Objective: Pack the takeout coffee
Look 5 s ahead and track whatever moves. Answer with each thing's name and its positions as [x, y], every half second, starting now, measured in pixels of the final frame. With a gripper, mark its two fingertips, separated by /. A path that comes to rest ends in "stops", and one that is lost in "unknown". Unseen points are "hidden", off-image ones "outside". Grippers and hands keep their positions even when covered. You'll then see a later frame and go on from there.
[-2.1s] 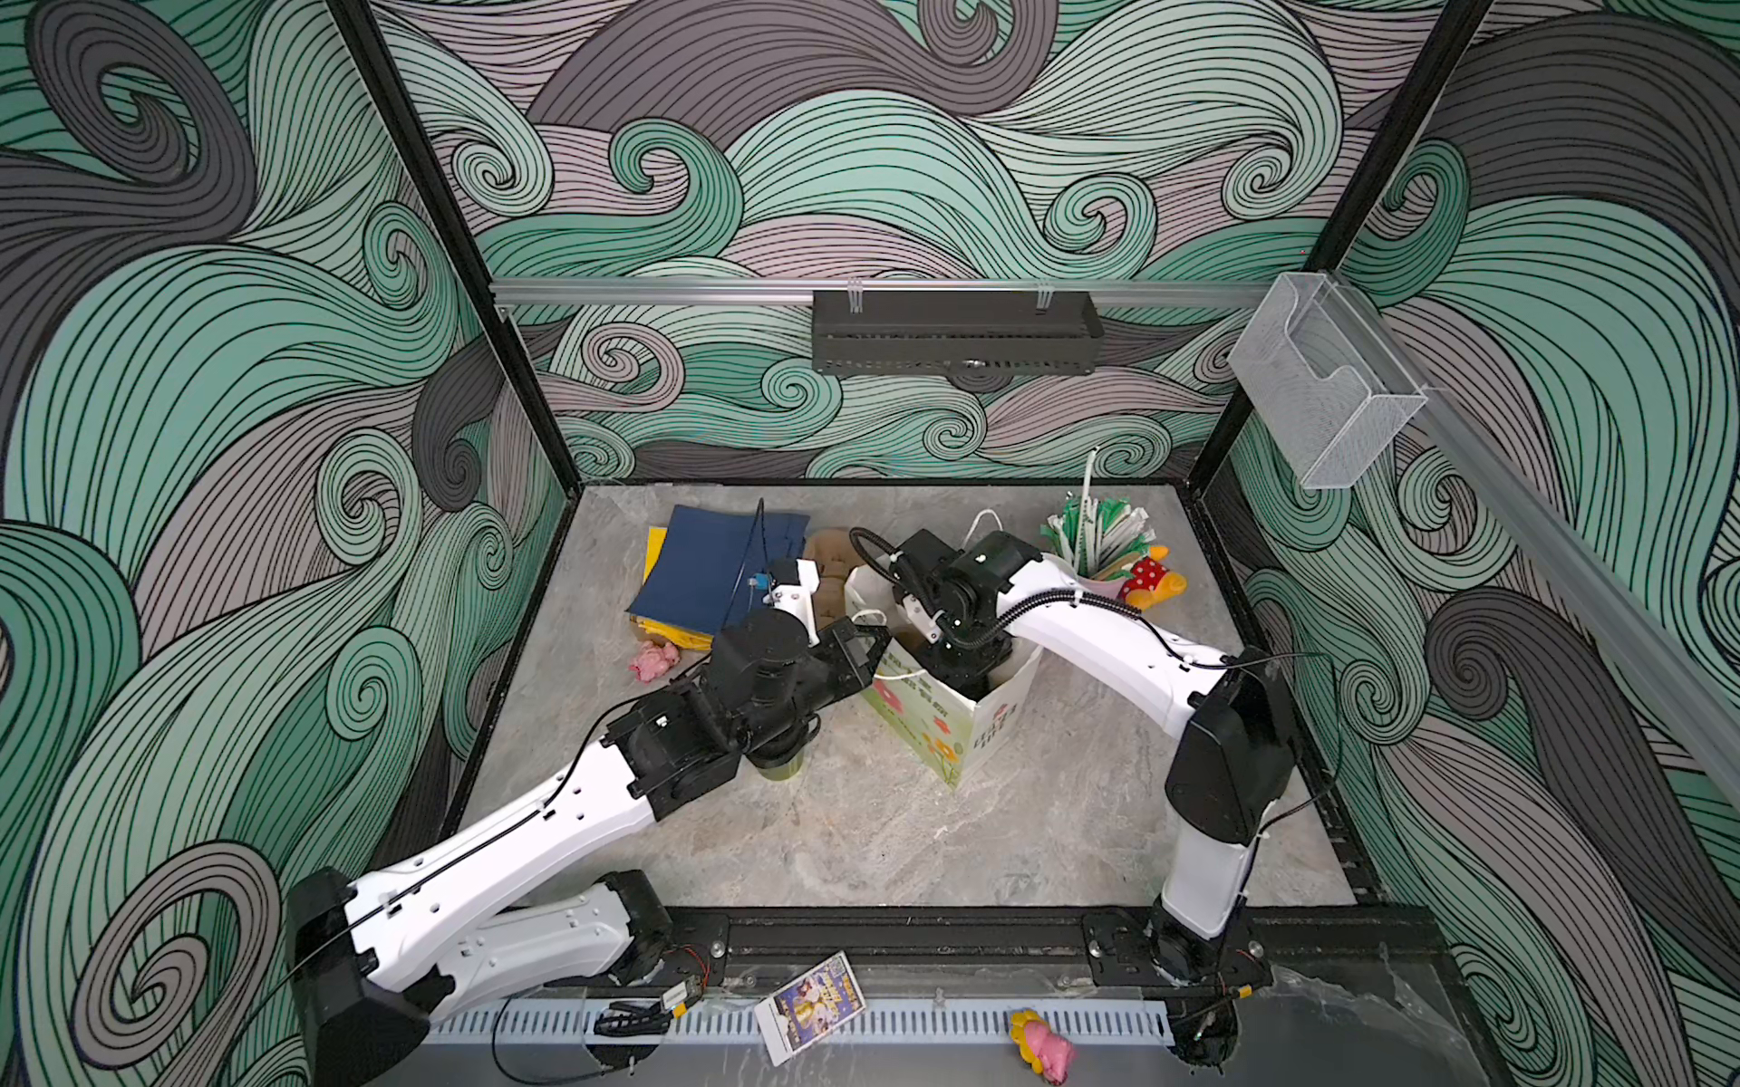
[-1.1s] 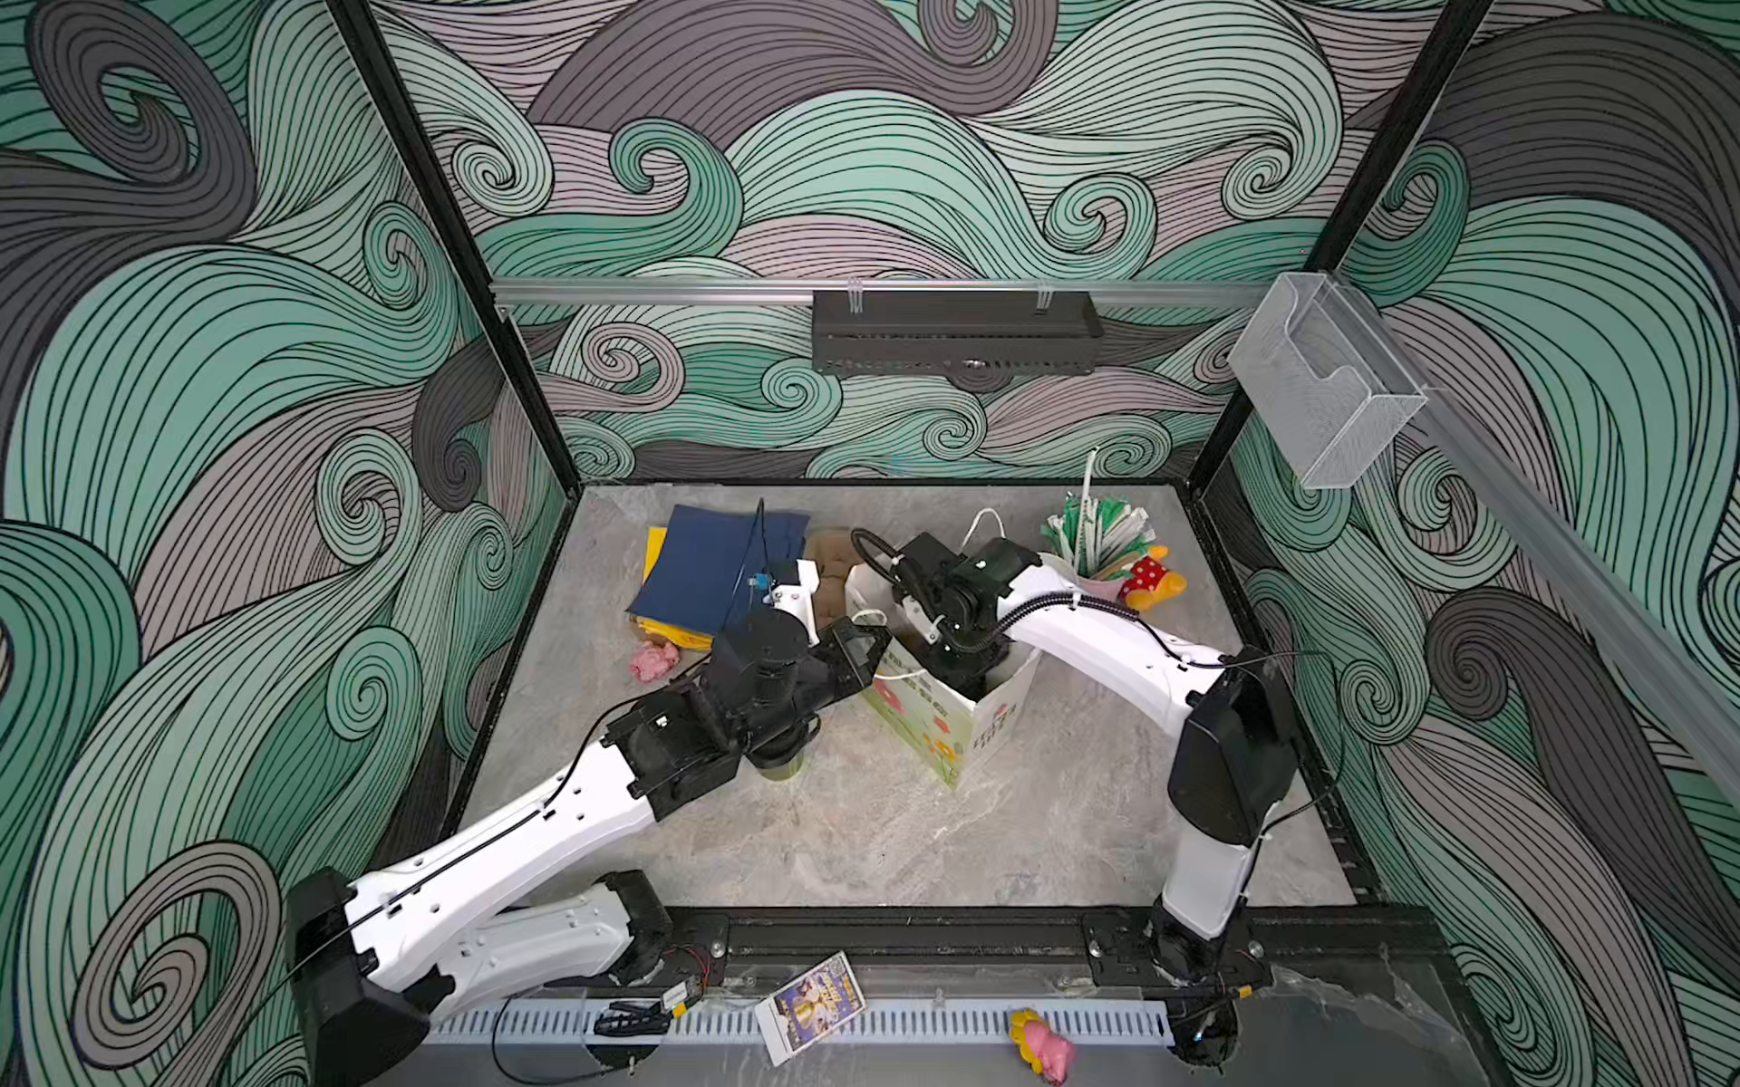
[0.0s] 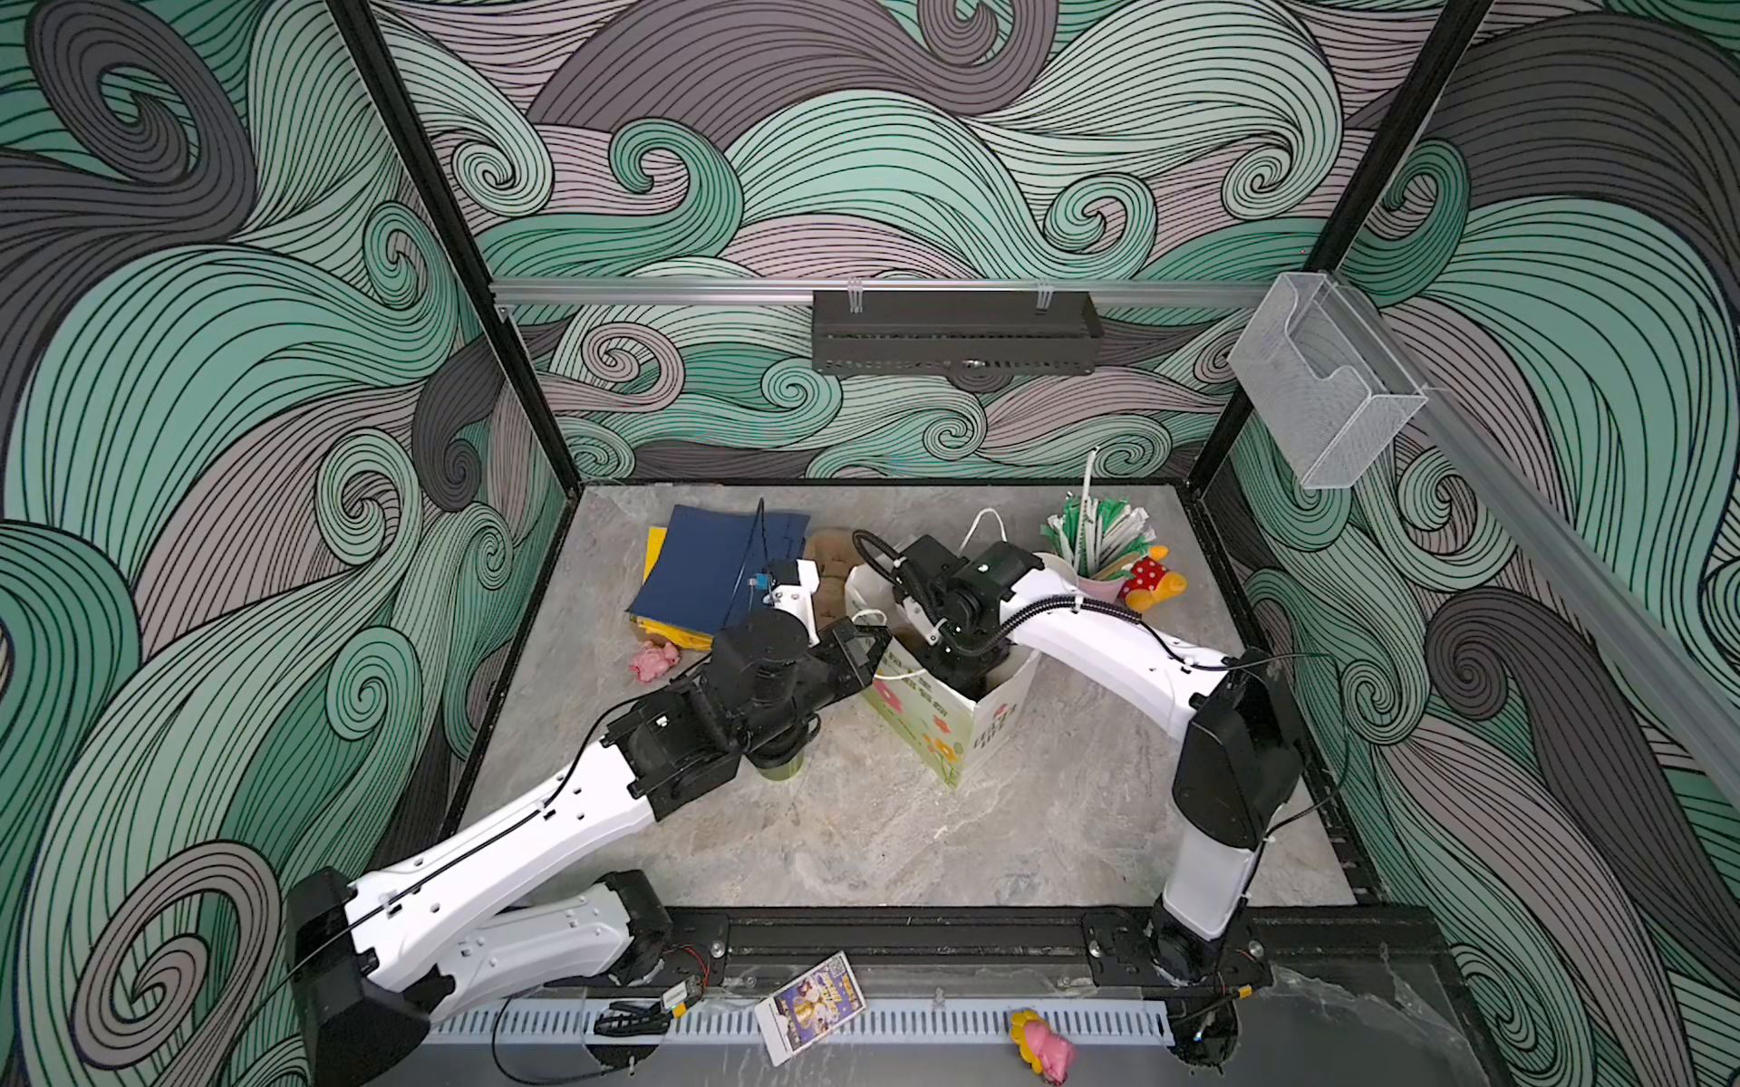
robot's left gripper: [886, 634]/[887, 633] [886, 634]/[887, 633] [888, 638]/[890, 637] [894, 638]/[896, 638] [895, 639]/[896, 638] [894, 641]/[896, 640] [816, 623]/[860, 616] [822, 539]/[882, 559] [851, 539]/[896, 569] [874, 559]/[886, 567] [884, 568]/[885, 569]
robot's right gripper: [934, 697]/[970, 672] [935, 698]/[970, 672] [936, 698]/[977, 670] [937, 691]/[985, 659] [937, 669]/[988, 638] [934, 614]/[989, 585] [1047, 672]/[1104, 656] [1019, 673]/[1073, 679] [1007, 670]/[1064, 683] [1009, 675]/[1065, 686] [993, 670]/[1045, 678]

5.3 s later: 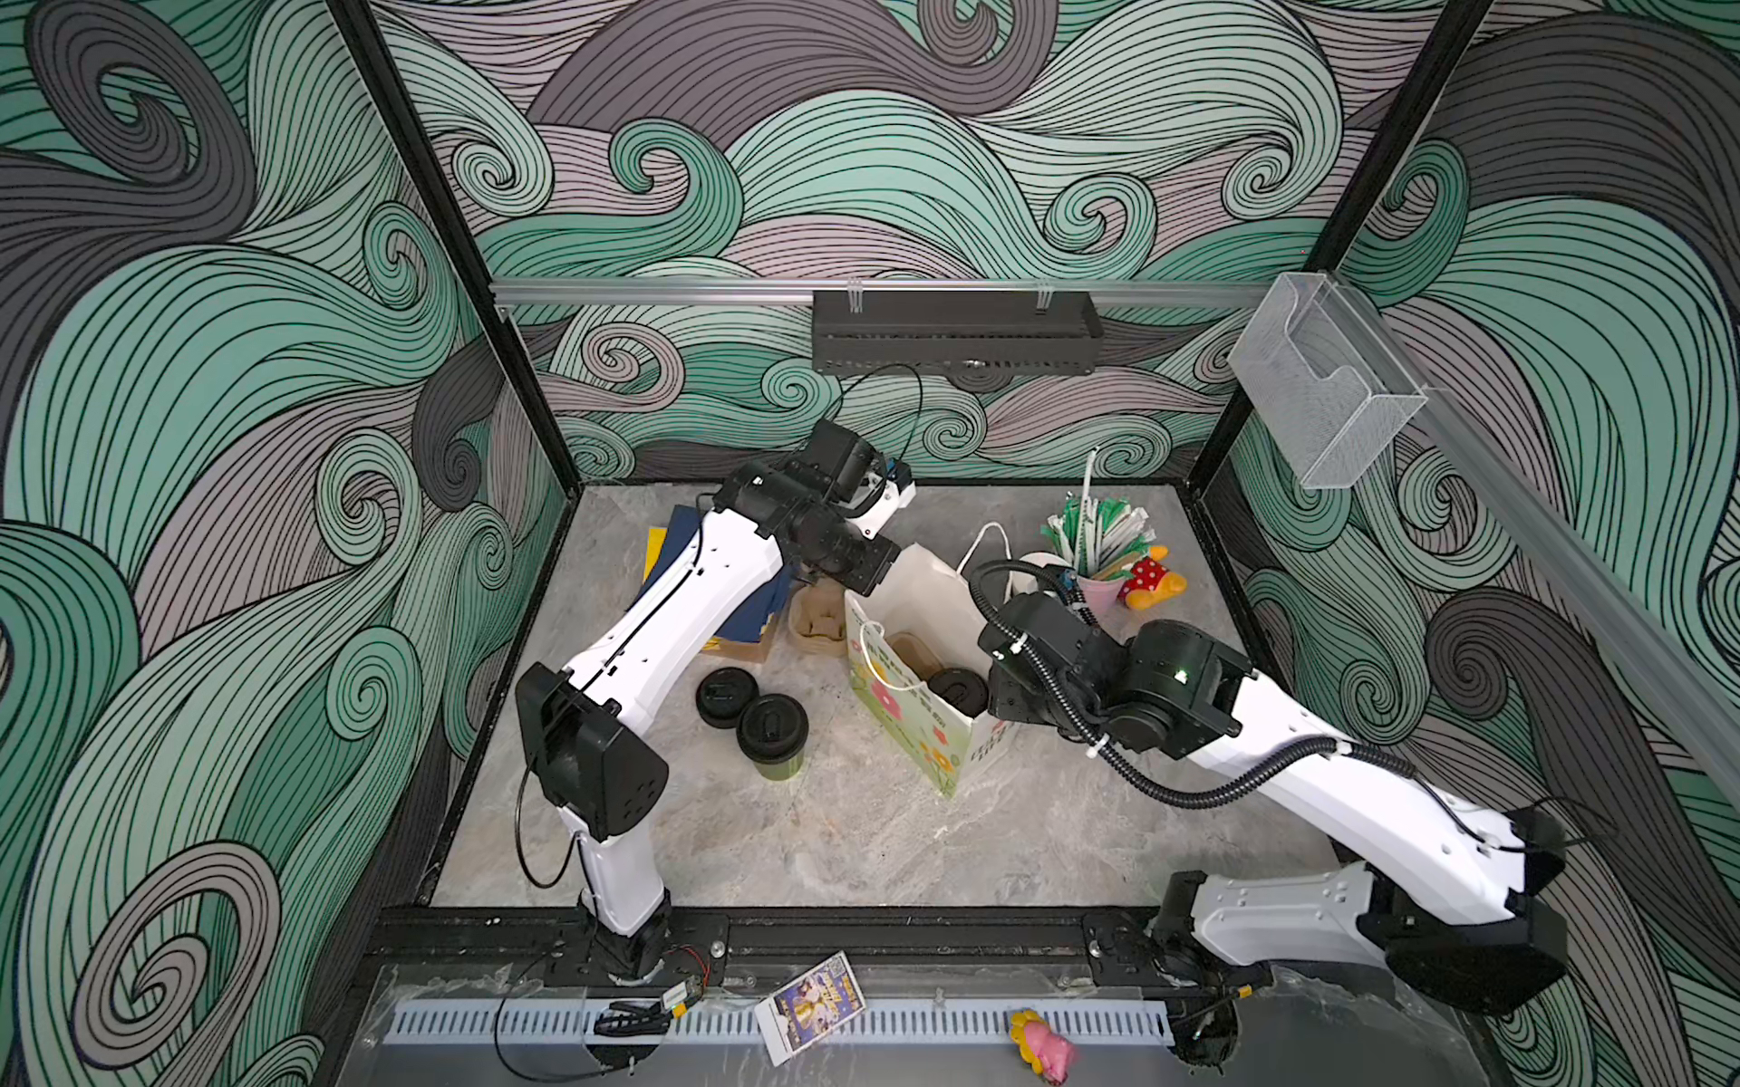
floral paper bag: [938, 671] [930, 673] [924, 674] [924, 669] [938, 662] [943, 660] [943, 660] [949, 658] [956, 655] [933, 629] [929, 622]
green coffee cup with black lid: [954, 698] [951, 697] [949, 696] [952, 688] [963, 676] [967, 674] [968, 674] [968, 669] [968, 662] [937, 628] [931, 620]
robot's left gripper: [882, 573]/[883, 574] [872, 575]/[882, 579] [861, 581]/[882, 589] [862, 595]/[881, 601] [850, 610]/[882, 617] [866, 527]/[903, 555] [911, 561]/[930, 589] [916, 577]/[924, 590] [908, 579]/[909, 580] [881, 586]/[883, 586] [867, 591]/[885, 587]
robot's right gripper: [992, 676]/[1036, 682] [1015, 676]/[1034, 679] [1016, 664]/[1026, 665] [1031, 648]/[1032, 648] [1029, 619]/[1030, 619] [1050, 616]/[1083, 615] [1082, 656]/[1116, 655] [1080, 657]/[1115, 655] [1084, 658]/[1119, 657] [1084, 660]/[1118, 659] [1065, 665]/[1102, 664]

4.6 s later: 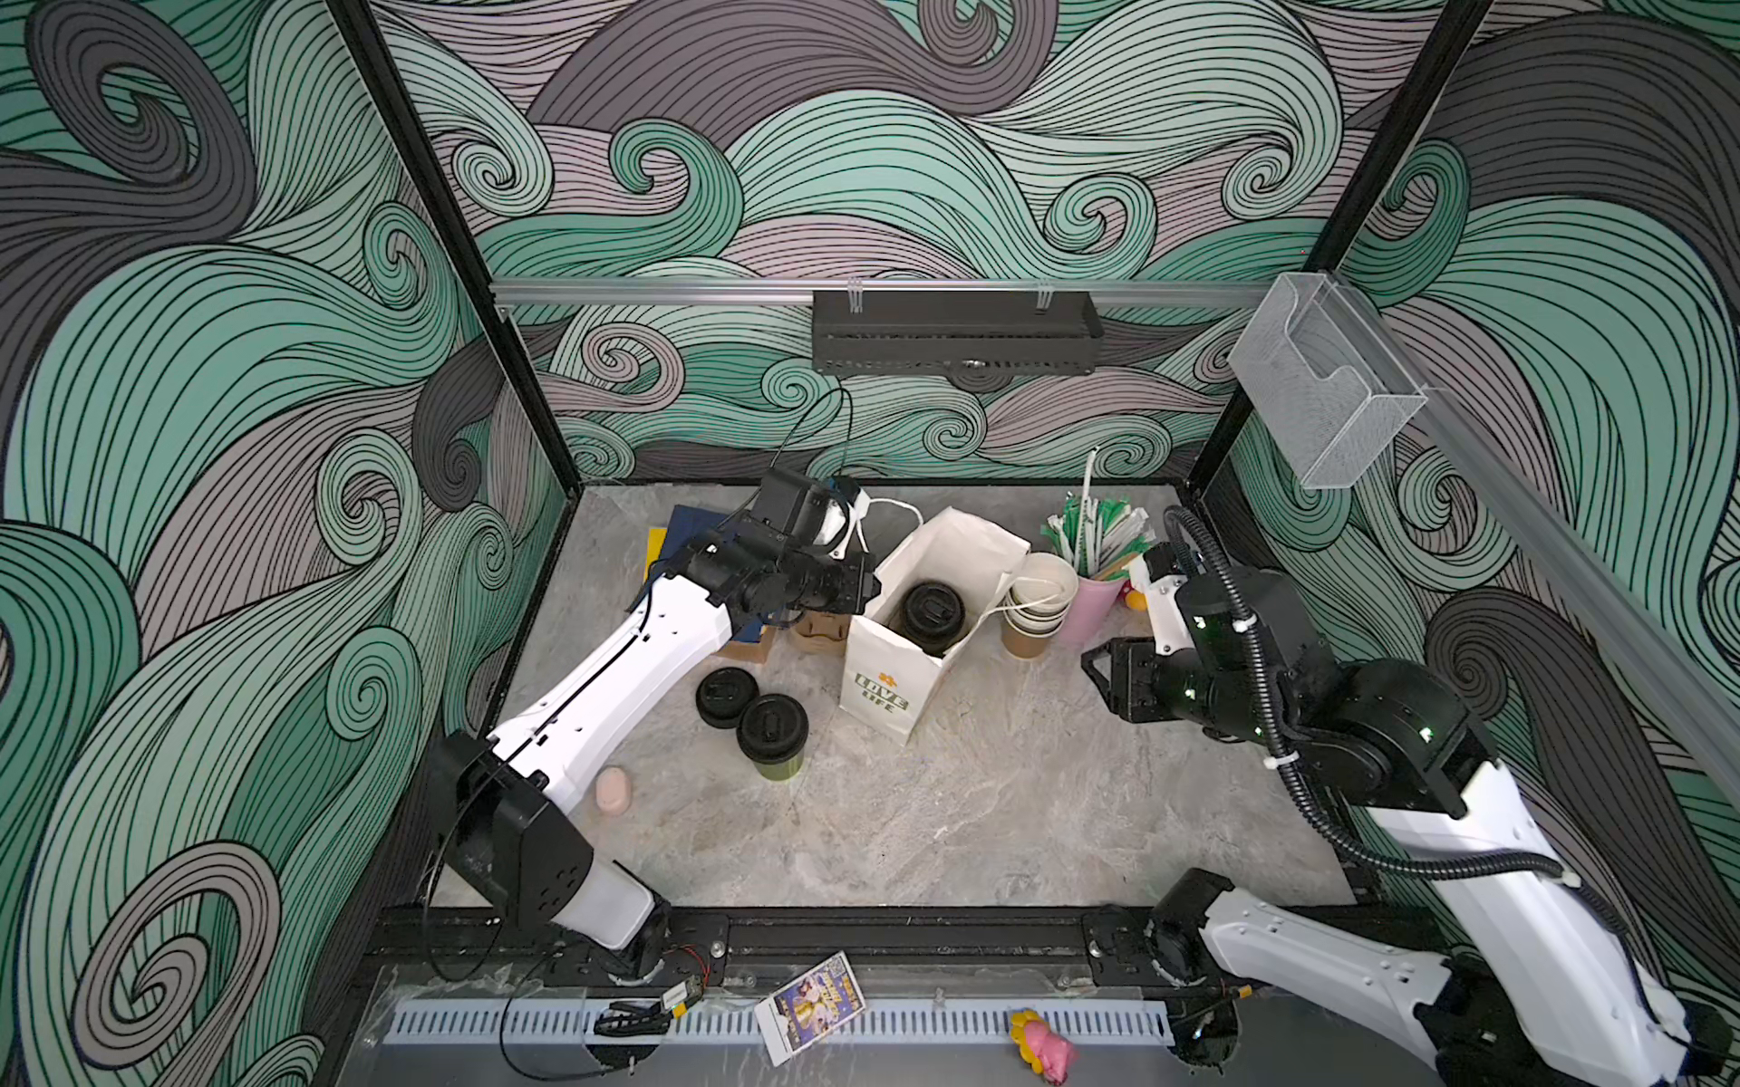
robot's left gripper: [878, 589]/[879, 589] [858, 593]/[885, 586] [819, 559]/[878, 554] [824, 543]/[883, 538] [821, 542]/[879, 537] [796, 554]/[857, 551] [743, 610]/[807, 602] [698, 670]/[766, 652] [650, 696]/[709, 656] [547, 727]/[605, 671] [537, 766]/[594, 705]
robot's right gripper: [1083, 660]/[1118, 659] [1059, 664]/[1097, 663] [996, 669]/[1048, 663] [953, 623]/[1005, 627] [967, 607]/[998, 610] [987, 608]/[988, 608] [1004, 603]/[1005, 603] [999, 610]/[1029, 610] [973, 626]/[1012, 613] [772, 721]/[814, 685] [749, 739]/[800, 698]

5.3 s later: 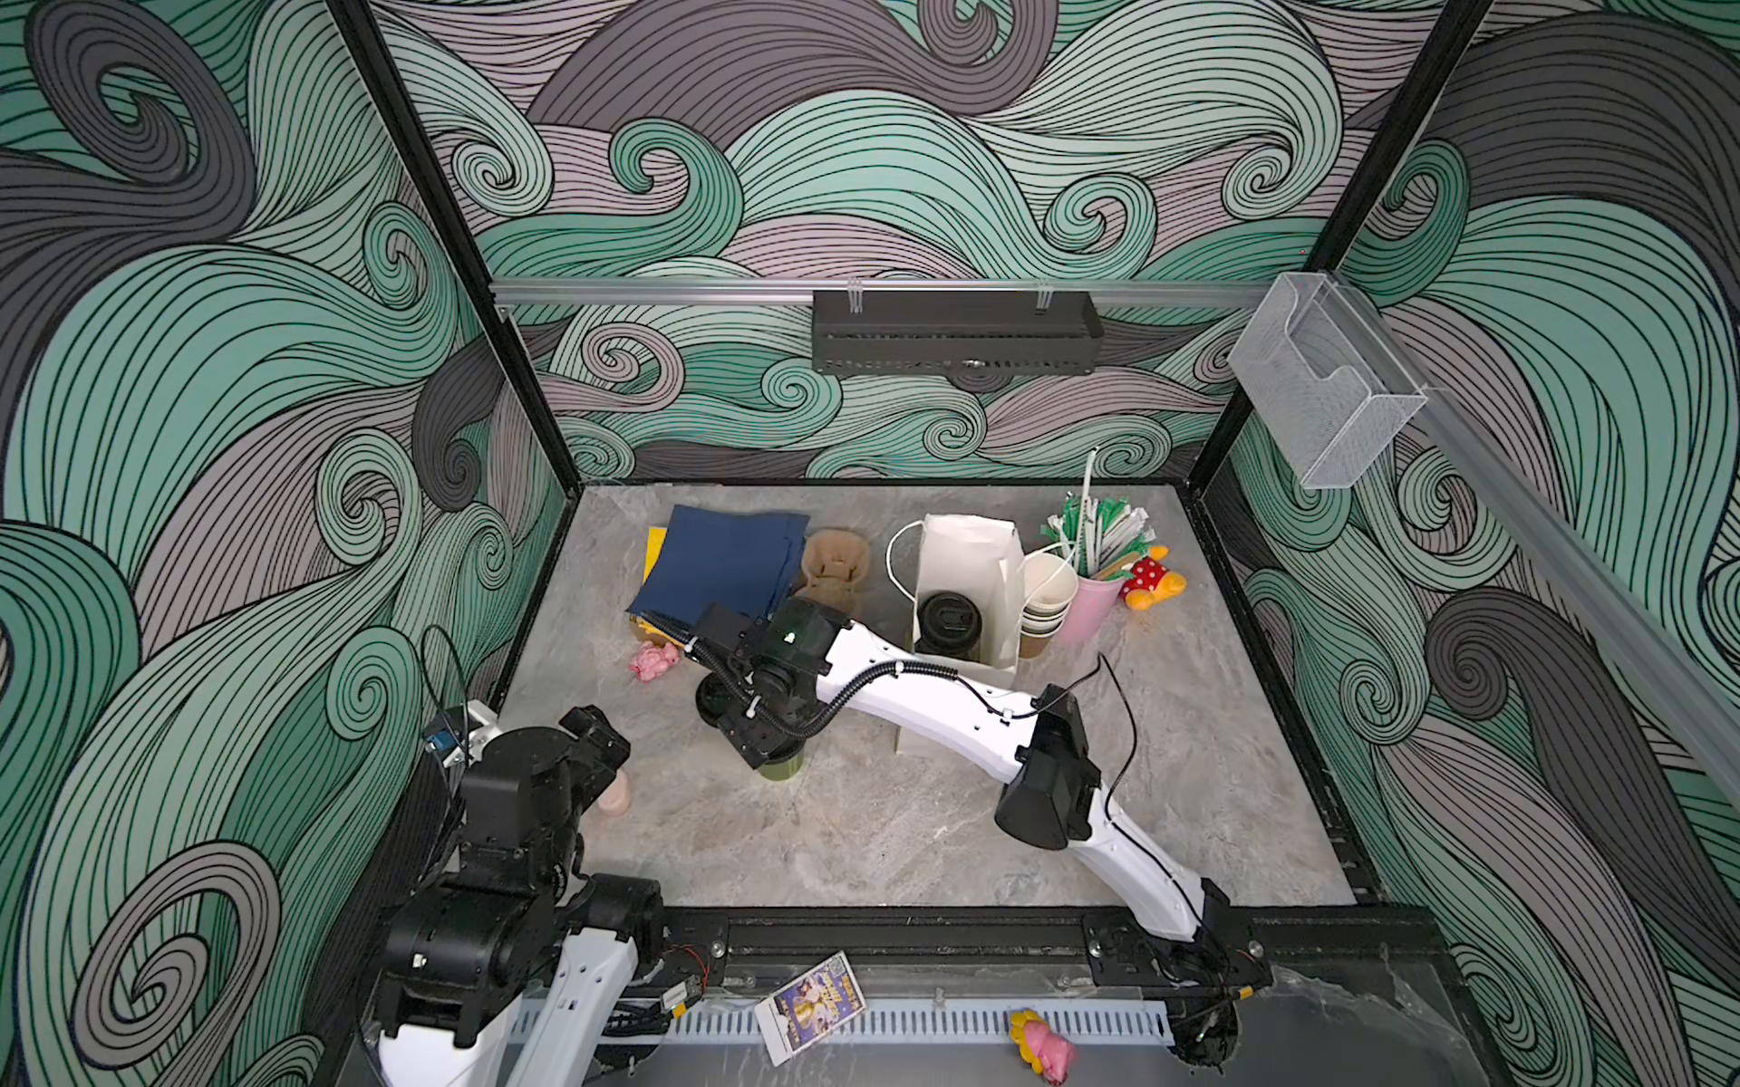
green coffee cup with black lid: [775, 736] [774, 736] [772, 736] [773, 737] [776, 740] [780, 742] [780, 743] [779, 745] [778, 745] [780, 747] [806, 760]
robot's right gripper: [751, 747]/[799, 707] [747, 744]/[792, 707] [751, 742]/[791, 709] [754, 742]/[792, 710] [760, 746]/[798, 713] [763, 752]/[802, 718] [764, 754]/[801, 720] [766, 758]/[799, 720] [768, 761]/[799, 721] [768, 758]/[799, 719] [790, 770]/[821, 731]

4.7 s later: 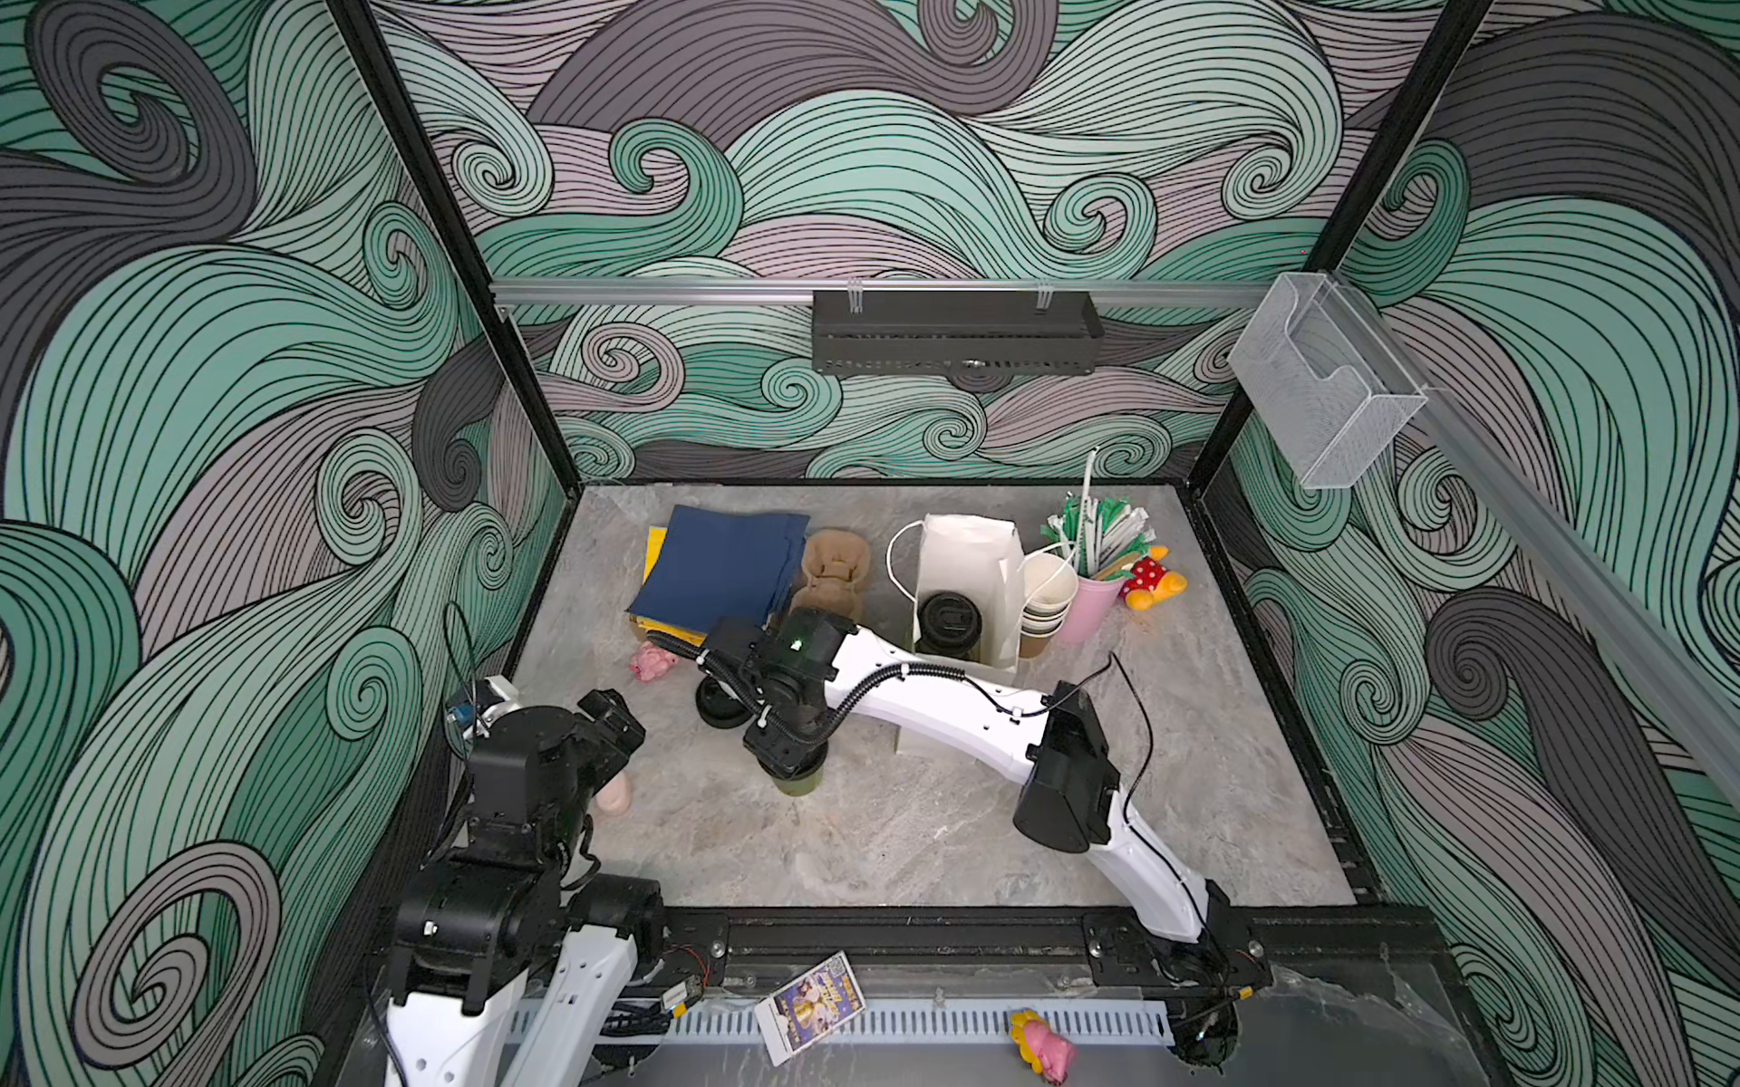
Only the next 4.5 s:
floral paper bag: [960, 633] [960, 633] [960, 633] [960, 633] [960, 633] [960, 636] [960, 642] [960, 647] [959, 662] [957, 679]
green coffee cup with black lid: [949, 628] [949, 628] [949, 628] [949, 628] [949, 628] [947, 630] [944, 634] [942, 637] [937, 650] [932, 666]
green coffee cup with black lid: [791, 753] [816, 764] [828, 771] [866, 748] [937, 686] [972, 648] [978, 633] [984, 618] [988, 621] [990, 633]
robot's left gripper: [561, 747]/[618, 693] [565, 744]/[621, 691] [567, 740]/[624, 688] [659, 678]/[709, 644] [775, 569]/[820, 550] [866, 542]/[905, 533] [904, 553]/[905, 553] [897, 586]/[898, 585] [910, 618]/[912, 617] [934, 653]/[939, 649]
robot's right gripper: [780, 762]/[810, 723] [799, 767]/[831, 729] [810, 780]/[841, 742] [851, 754]/[889, 716] [960, 699]/[1005, 670] [1007, 615]/[1059, 597] [981, 591]/[1035, 577] [989, 598]/[1041, 584] [974, 625]/[1023, 609] [976, 634]/[1026, 617]

